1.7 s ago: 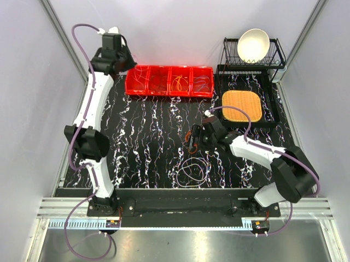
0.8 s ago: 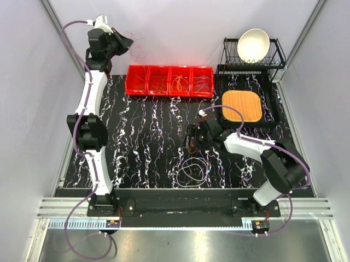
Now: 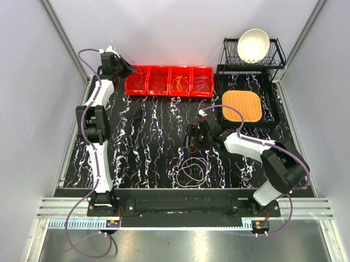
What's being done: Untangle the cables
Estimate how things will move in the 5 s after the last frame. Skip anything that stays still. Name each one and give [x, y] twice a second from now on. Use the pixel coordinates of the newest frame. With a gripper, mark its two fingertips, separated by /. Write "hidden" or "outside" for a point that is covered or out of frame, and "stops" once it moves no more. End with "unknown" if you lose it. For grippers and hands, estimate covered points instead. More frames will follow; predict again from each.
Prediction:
orange cable: [192, 145] [193, 145] [194, 142] [195, 140] [199, 140] [200, 137] [189, 123] [182, 146] stops
robot's left gripper: [134, 68]/[134, 68] [122, 75]/[135, 66] [139, 108]/[158, 105] [165, 149]/[177, 153] [181, 148]/[191, 152] [194, 147]/[194, 147] [180, 104]/[180, 104] [177, 124]/[177, 124] stops
robot's right gripper: [182, 146]/[194, 147] [182, 145]/[195, 146] [190, 137]/[204, 139] [201, 152]/[215, 156] [208, 153]/[222, 159] [208, 153]/[222, 158] [198, 142]/[211, 146] [187, 144]/[198, 146] [184, 145]/[194, 147] [179, 144]/[188, 150] [178, 139]/[185, 147]

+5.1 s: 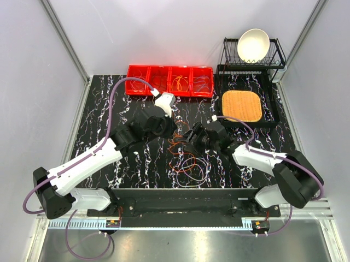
orange cable: [181, 146] [181, 146] [181, 146] [183, 144] [173, 117] [159, 115] [171, 108] [182, 87] [182, 62] [178, 54] [179, 52]
robot's left gripper: [176, 126]/[176, 126] [177, 126]/[177, 126] [178, 126]/[178, 126] [161, 124]/[176, 126] [127, 136]/[147, 133] [112, 136]/[131, 132] [111, 136]/[127, 137] [96, 147]/[116, 141] [93, 147]/[114, 140] stops
robot's right gripper: [177, 140]/[184, 148] [176, 142]/[183, 150] [179, 144]/[179, 144] [183, 139]/[183, 139] [183, 109]/[183, 109] [177, 100]/[177, 100] [184, 91]/[184, 91] [192, 65]/[192, 65] [186, 49]/[186, 49] [184, 46]/[184, 46] [184, 40]/[184, 40]

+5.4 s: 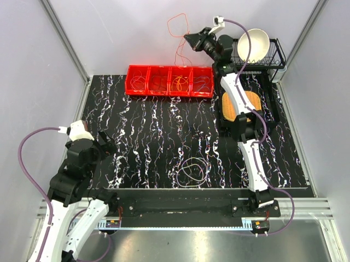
orange cable: [180, 46] [178, 64] [170, 70] [168, 69] [173, 65] [176, 66] [178, 72] [180, 78] stops
robot's right gripper: [185, 37]/[185, 37] [183, 55]/[183, 55] [168, 64]/[168, 64] [172, 67]/[172, 67] [181, 56]/[181, 56] [183, 60]/[183, 60] [185, 73]/[185, 73] [187, 77]/[187, 77] [187, 80]/[187, 80] [181, 78]/[188, 78] [182, 79]/[191, 80]

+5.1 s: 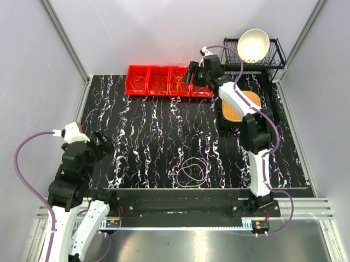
white cable: [192, 172] [192, 172] [192, 172] [192, 172] [192, 172] [194, 170] [194, 151] [189, 150] [188, 155] stops
robot's left gripper: [90, 147]/[109, 138] [101, 144]/[120, 137] [146, 148]/[164, 149] [174, 151]/[188, 157] [182, 155]/[192, 160] [186, 160]/[186, 160] [184, 132]/[184, 132] [178, 140]/[178, 140] [179, 143]/[179, 143] stops
robot's right gripper: [183, 81]/[192, 82] [196, 102]/[207, 105] [204, 134]/[214, 138] [205, 136]/[215, 140] [206, 139]/[216, 143] [206, 139]/[216, 144] [203, 138]/[213, 142] [197, 140]/[204, 143] [196, 140]/[204, 143] [194, 143]/[201, 144] [193, 144]/[200, 144]

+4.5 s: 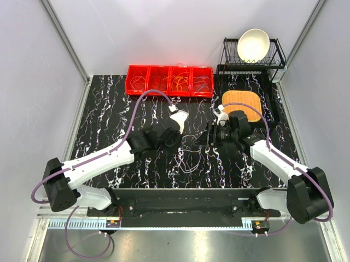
white cable: [189, 156] [189, 156] [190, 156] [185, 127] [179, 94] [193, 82] [201, 74] [202, 71] stops
robot's left gripper: [180, 144]/[180, 144] [180, 144]/[180, 144] [181, 143]/[181, 143] [179, 143]/[179, 143] [154, 146]/[172, 151] [128, 147]/[147, 151] [111, 148]/[132, 148] stops
robot's right gripper: [194, 144]/[200, 145] [193, 144]/[200, 144] [192, 143]/[199, 141] [197, 137]/[197, 137] [195, 88]/[195, 88] [205, 71]/[205, 71] [212, 53]/[212, 53] [214, 54]/[214, 54] [217, 46]/[217, 46] [217, 44]/[217, 44] [214, 51]/[214, 51]

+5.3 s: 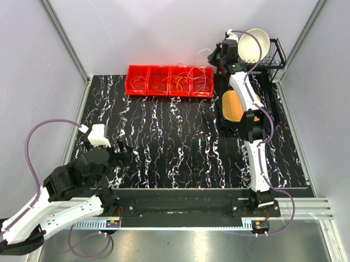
white cable: [200, 71] [200, 76] [201, 77] [201, 78] stops
robot's left gripper: [111, 148]/[131, 147] [110, 148]/[131, 147] [110, 148]/[131, 147] [110, 148]/[131, 147] [110, 148]/[131, 147] [110, 148]/[131, 147] [110, 148]/[131, 147] [111, 148]/[131, 147] [111, 145]/[132, 143] [97, 144]/[116, 137] [101, 137]/[119, 131]
robot's right gripper: [210, 58]/[210, 58] [207, 71]/[207, 71] [209, 74]/[209, 74] [205, 71]/[213, 74] [202, 78]/[211, 83] [201, 84]/[211, 88] [200, 89]/[211, 93] [199, 100]/[214, 101] [201, 115]/[216, 113] [204, 128]/[218, 127] [206, 128]/[220, 128]

